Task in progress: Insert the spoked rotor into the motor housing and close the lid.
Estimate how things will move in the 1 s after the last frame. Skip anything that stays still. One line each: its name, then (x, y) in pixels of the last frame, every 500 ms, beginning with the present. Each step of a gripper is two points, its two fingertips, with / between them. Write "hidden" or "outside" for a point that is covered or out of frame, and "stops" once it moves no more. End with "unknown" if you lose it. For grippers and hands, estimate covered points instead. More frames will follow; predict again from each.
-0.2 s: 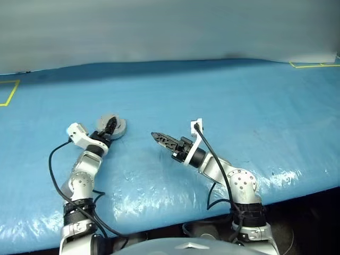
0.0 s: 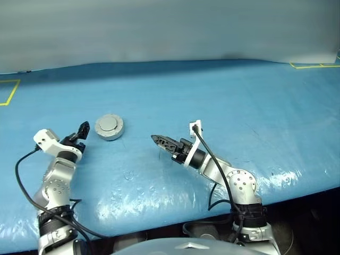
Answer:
left gripper: (86, 122)/(88, 122) (99, 121)/(122, 121) (99, 149)/(123, 145)
right gripper: (151, 137)/(152, 135) (168, 129)/(182, 124) (197, 142)/(213, 139)

